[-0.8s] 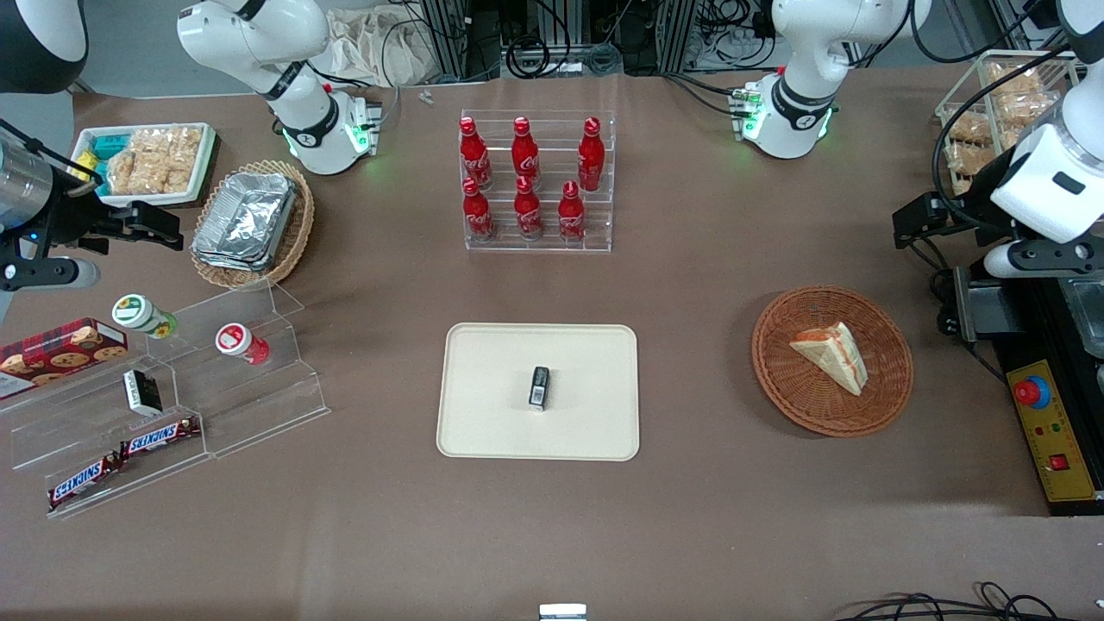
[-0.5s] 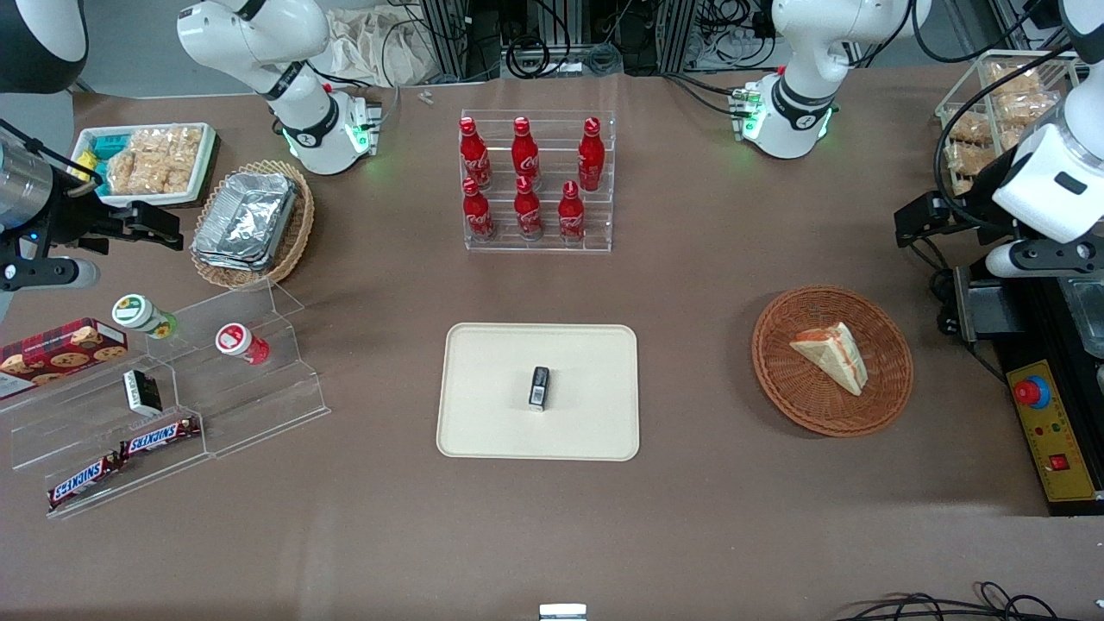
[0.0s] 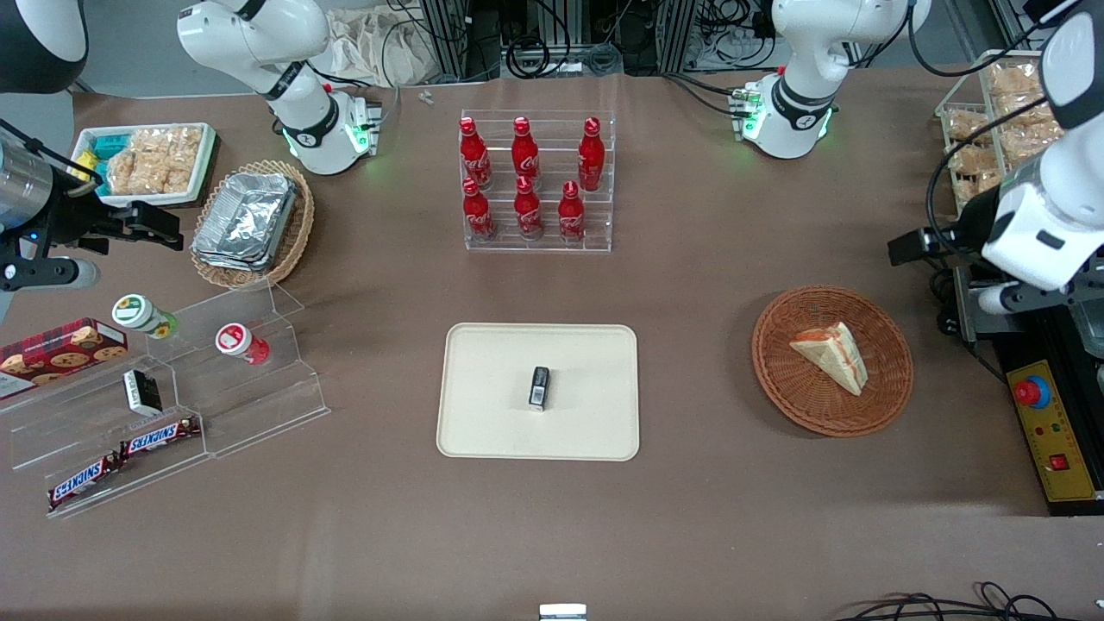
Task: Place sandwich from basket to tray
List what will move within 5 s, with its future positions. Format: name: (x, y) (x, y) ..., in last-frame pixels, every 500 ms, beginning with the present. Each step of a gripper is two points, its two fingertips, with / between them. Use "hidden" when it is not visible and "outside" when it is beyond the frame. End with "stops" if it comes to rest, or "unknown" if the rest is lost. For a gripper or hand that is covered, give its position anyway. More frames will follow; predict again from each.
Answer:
triangular sandwich: (833, 355) (833, 355) (833, 355) (834, 356) (805, 345) (707, 344) (627, 364) (604, 382) stops
right gripper: (990, 304)/(1052, 300) (928, 327)/(975, 317) (866, 350)/(897, 335) (831, 363)/(850, 346) (806, 351)/(823, 335) (700, 353)/(722, 347) (615, 374)/(641, 375) (591, 391)/(618, 393) (630, 387)/(665, 388) (706, 373)/(756, 368) (749, 366)/(807, 357)

